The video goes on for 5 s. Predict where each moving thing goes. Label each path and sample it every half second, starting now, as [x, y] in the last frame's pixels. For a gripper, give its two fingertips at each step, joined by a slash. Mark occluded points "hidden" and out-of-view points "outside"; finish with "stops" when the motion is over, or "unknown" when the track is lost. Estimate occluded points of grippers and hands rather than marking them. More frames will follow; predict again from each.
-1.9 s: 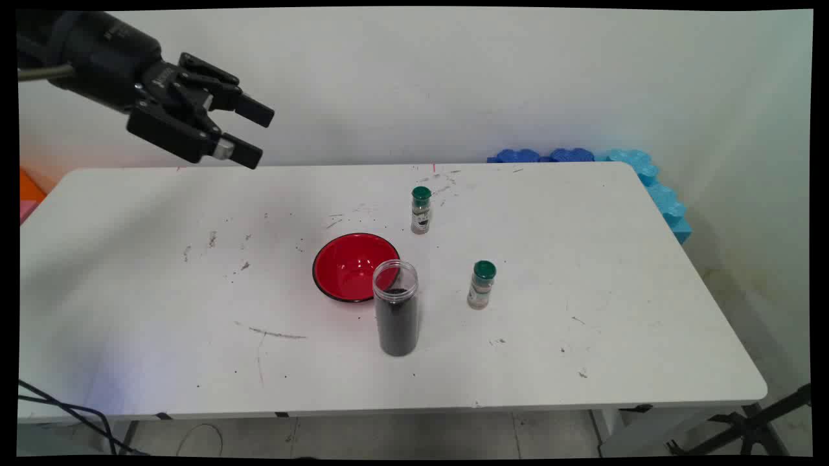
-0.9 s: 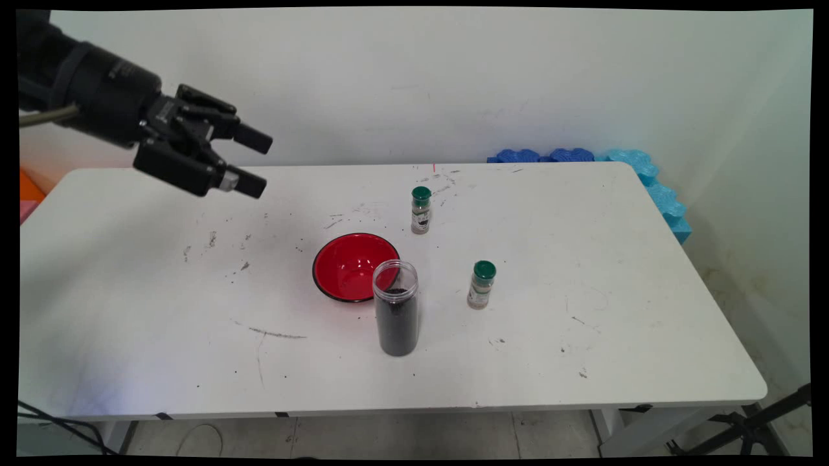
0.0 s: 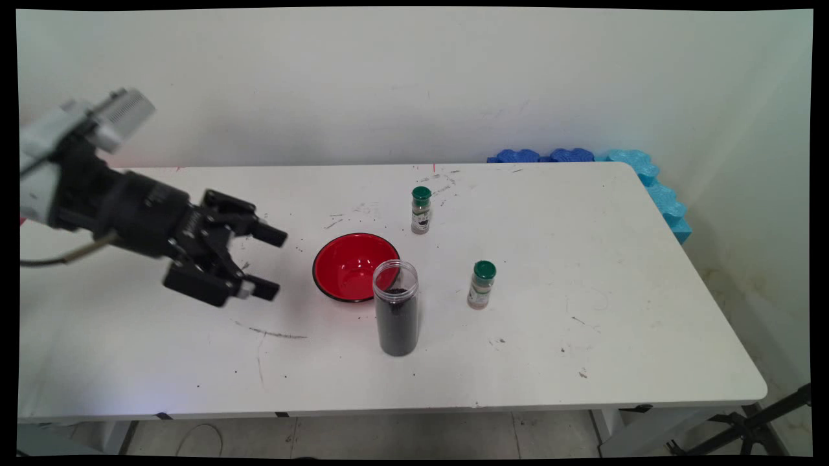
clear plastic jar with black grains: [396, 308] [396, 308] [396, 308] [396, 308] [398, 308] [384, 303] [371, 297] [351, 273] [341, 263] [333, 257] [330, 263]
black two-finger gripper: [276, 293]/[284, 239] [322, 307]/[323, 257] [367, 321]/[361, 273] [393, 326]/[387, 279] [407, 322]/[403, 287] [392, 317]/[388, 279] [376, 313]/[374, 272] [355, 288]/[353, 247] [347, 274]/[344, 238] [342, 265]/[339, 233] [342, 267]/[337, 242]

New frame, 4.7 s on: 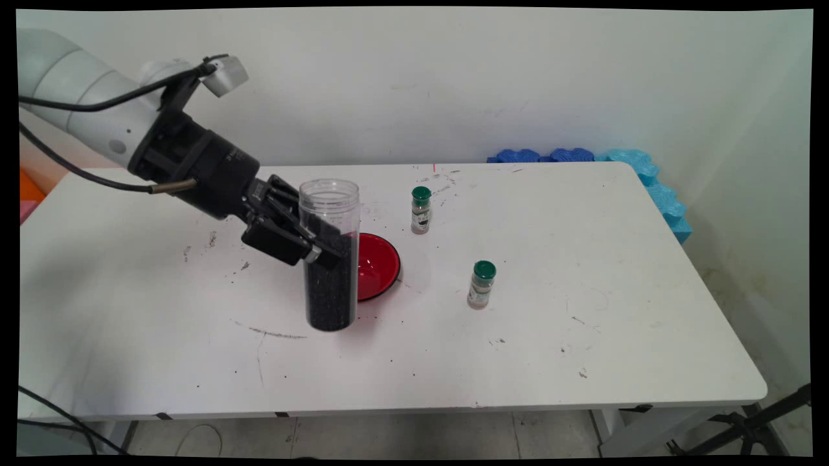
clear plastic jar with black grains: [330, 255] [330, 267] [331, 279] [334, 281] [343, 280] [356, 276] [369, 275] [383, 269] [392, 261] [399, 252] [405, 243]
black two-finger gripper: [341, 261]/[337, 232] [342, 270]/[337, 247] [344, 278]/[338, 262] [347, 273]/[339, 274] [358, 265]/[344, 277] [370, 255]/[348, 276] [380, 246]/[353, 276] [390, 235]/[360, 273] [397, 228]/[366, 268] [401, 222]/[375, 263] [403, 215]/[384, 258]

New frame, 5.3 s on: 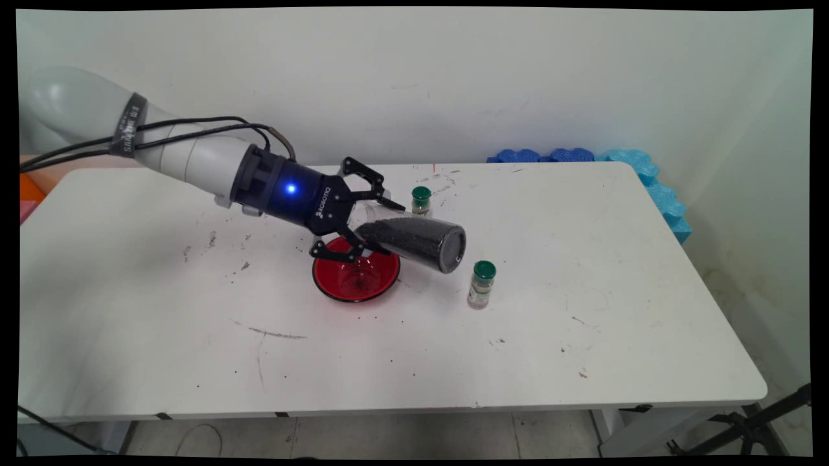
clear plastic jar with black grains: [408, 237] [406, 234] [404, 231] [403, 229] [402, 230] [400, 234] [397, 242] [392, 248] [387, 245] [387, 237] [393, 232]
black two-finger gripper: [404, 210]/[389, 254] [402, 206]/[388, 250] [400, 204]/[386, 249] [399, 202]/[385, 247] [399, 202]/[384, 248] [398, 207]/[381, 250] [397, 212]/[373, 253] [395, 218]/[367, 254] [394, 220]/[368, 245] [395, 218]/[374, 232] [402, 220]/[387, 220]

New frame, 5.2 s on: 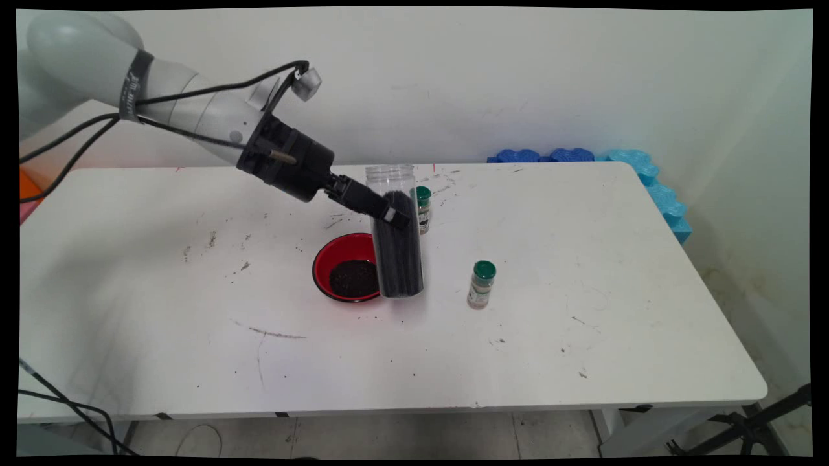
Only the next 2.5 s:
clear plastic jar with black grains: [395, 232] [400, 239] [410, 252] [420, 265] [426, 276] [432, 286]
black two-finger gripper: [405, 224]/[392, 216] [409, 247]/[405, 221] [416, 266]/[415, 234] [424, 284]/[424, 247] [431, 294]/[430, 257] [438, 304]/[437, 268]

